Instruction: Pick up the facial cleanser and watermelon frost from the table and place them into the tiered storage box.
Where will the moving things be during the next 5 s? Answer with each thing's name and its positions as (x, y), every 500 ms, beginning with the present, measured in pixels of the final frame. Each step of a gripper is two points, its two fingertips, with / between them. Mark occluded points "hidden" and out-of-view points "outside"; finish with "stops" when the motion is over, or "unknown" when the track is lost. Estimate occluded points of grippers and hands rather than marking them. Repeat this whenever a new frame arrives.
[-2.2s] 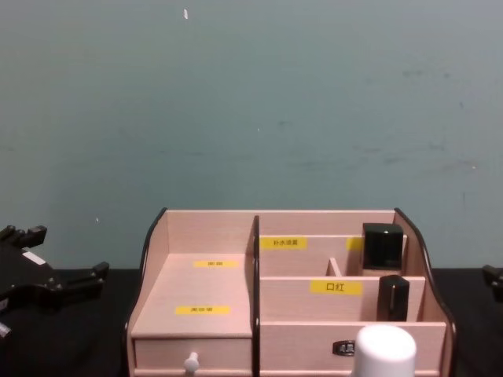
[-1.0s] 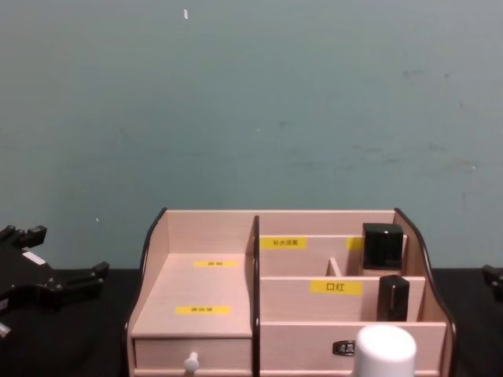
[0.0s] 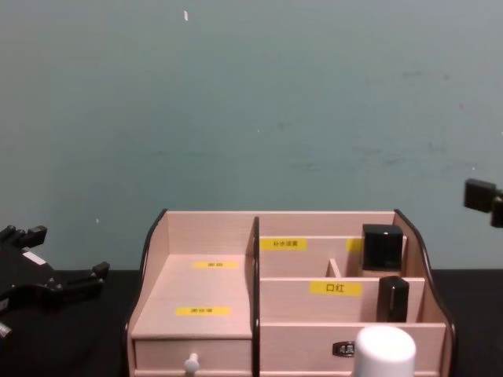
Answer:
white spray bottle: (384, 364) (384, 364) (384, 364) (384, 364) (384, 364) (384, 364) (385, 363) (380, 324) (371, 256) (361, 178) (335, 177)
robot's right gripper: (466, 197)/outside (369, 255)/(419, 213) (345, 327)/(395, 275) outside/(396, 331) outside/(391, 375) outside outside outside (339, 247)/(370, 224) (333, 176)/(364, 160) (305, 184)/(334, 170)

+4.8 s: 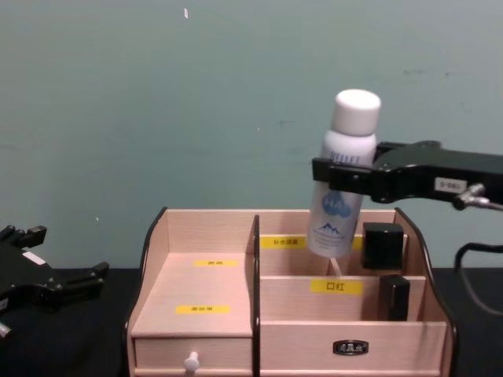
white spray bottle: (343, 174) (323, 181) (303, 185) (303, 219) (303, 221) (289, 238) stops
robot's right gripper: (318, 175)/(347, 161) (298, 184)/(326, 170) (276, 192)/(304, 180) (278, 236)/(305, 222) (278, 233)/(305, 219) (273, 233)/(310, 215) (272, 227)/(318, 206) (278, 156)/(328, 134) (275, 184)/(327, 156) (219, 317)/(269, 271) outside

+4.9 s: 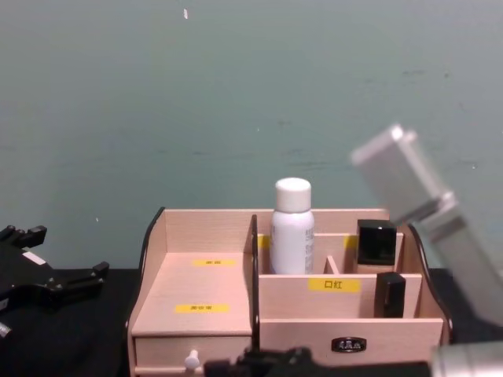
frosted cream jar with blue lid: hidden hidden hidden hidden hidden hidden hidden hidden (179, 373) (171, 334) (182, 284)
robot's right gripper: outside/(208, 375) outside outside outside outside outside outside outside outside (123, 335)/(167, 296) (140, 281)/(184, 252)

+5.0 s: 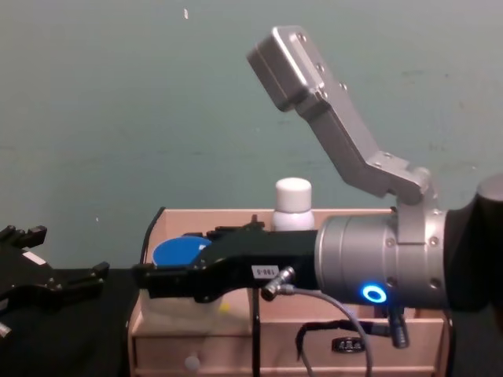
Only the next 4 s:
frosted cream jar with blue lid: (182, 284) (187, 255) (192, 267) (196, 275) stops
robot's right gripper: (140, 281)/(184, 252) (147, 254)/(190, 230) (153, 268)/(196, 245) (151, 275)/(200, 248) (150, 242)/(208, 211) (153, 192)/(219, 163) (316, 164)/(383, 138) (450, 208)/outside (450, 205)/outside

